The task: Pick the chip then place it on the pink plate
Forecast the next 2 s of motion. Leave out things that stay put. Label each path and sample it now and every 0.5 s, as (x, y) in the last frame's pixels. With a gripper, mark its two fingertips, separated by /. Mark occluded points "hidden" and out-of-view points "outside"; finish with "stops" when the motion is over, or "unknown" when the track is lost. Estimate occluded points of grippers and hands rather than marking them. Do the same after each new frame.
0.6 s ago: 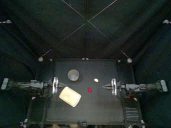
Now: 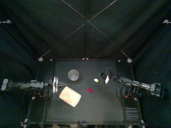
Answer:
right gripper: (98, 75)/(98, 74) (105, 72)/(104, 71) (99, 78)/(97, 76) (97, 80)/(95, 78) (97, 81)/(95, 80)

